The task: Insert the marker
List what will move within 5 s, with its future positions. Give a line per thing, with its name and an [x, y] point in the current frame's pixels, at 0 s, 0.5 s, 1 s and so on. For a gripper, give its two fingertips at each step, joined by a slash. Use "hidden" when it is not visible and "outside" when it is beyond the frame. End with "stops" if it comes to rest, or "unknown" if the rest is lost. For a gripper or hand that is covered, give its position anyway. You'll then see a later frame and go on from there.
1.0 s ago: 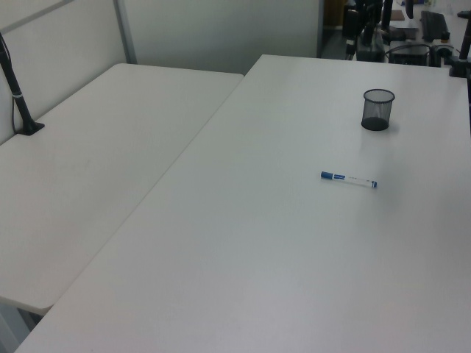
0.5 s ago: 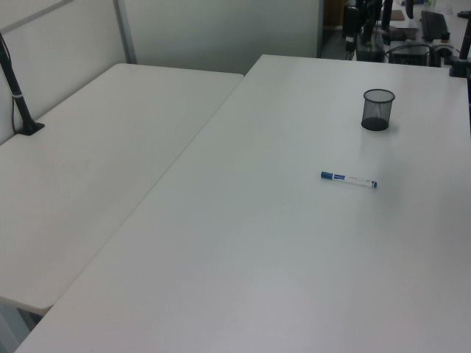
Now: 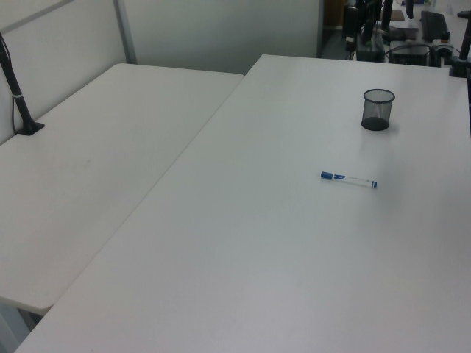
blue and white marker: [349, 179] [349, 179] [349, 179] [349, 179] [349, 179] [349, 179] [348, 179] [347, 160] [343, 110] [345, 77] [364, 75]
gripper: [366, 41]/[350, 51] [363, 45]/[349, 56] [352, 78]/[342, 91] [348, 128]/[343, 144] [344, 162]/[342, 171] [337, 174]/[335, 184] [336, 177]/[335, 181] [333, 175]/[333, 179] [327, 108]/[325, 112] [337, 68]/[334, 70] [359, 67]/[356, 69]

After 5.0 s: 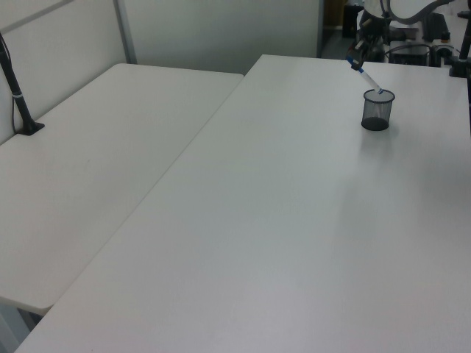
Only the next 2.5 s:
blue and white marker: [364, 75] [372, 79] [370, 86] [371, 94] [375, 101] [375, 101]
gripper: [359, 67]/[356, 69] [366, 70]/[363, 72] [363, 80]/[360, 82] [364, 85]/[361, 88] [372, 84]/[361, 93] [368, 63]/[353, 76]

